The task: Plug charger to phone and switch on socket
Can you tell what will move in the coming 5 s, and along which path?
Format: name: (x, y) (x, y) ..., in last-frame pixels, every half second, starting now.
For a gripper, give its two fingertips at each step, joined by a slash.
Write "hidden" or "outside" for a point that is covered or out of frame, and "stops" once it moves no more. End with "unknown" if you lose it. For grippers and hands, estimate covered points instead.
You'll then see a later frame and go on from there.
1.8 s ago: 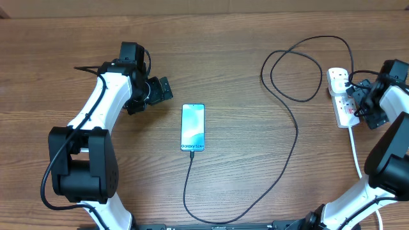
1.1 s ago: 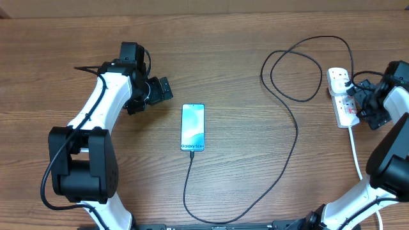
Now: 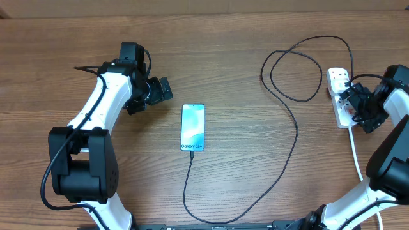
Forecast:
robot's right gripper: (341, 99)/(359, 123) (341, 96)/(363, 119) (327, 104)/(351, 125) (328, 99)/(352, 120) stops

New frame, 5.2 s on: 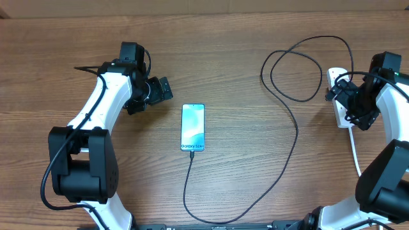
robot's left gripper: (144, 108)/(170, 96) (151, 102)/(178, 93) (151, 91)/(181, 83) (145, 86)/(176, 77) (145, 98)/(175, 90) (148, 117)/(176, 112) (143, 125)/(172, 124) (135, 132)/(164, 132) (119, 147)/(149, 142) (109, 135)/(144, 135) (110, 135)/(145, 135)

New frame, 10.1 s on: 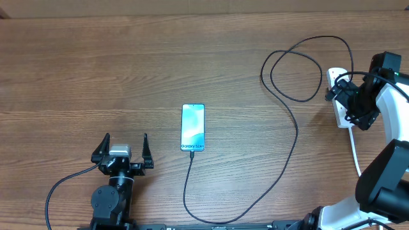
robot's right gripper: (328, 99)/(352, 120) (328, 99)/(352, 120) (328, 99)/(352, 120) (328, 99)/(352, 120) (330, 96)/(354, 117) (342, 79)/(369, 102) (306, 80)/(336, 96) (298, 100)/(327, 115) (294, 129)/(323, 144) (291, 114)/(318, 126) (273, 123)/(301, 123)

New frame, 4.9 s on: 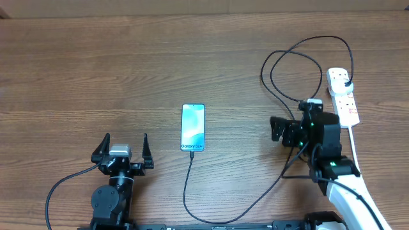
robot's right gripper: (273, 120)/(301, 121) (272, 137)/(300, 137) (276, 126)/(305, 124) (278, 136)/(307, 136) (280, 139)/(309, 139) (286, 131)/(317, 129) (289, 130)/(321, 127) stops

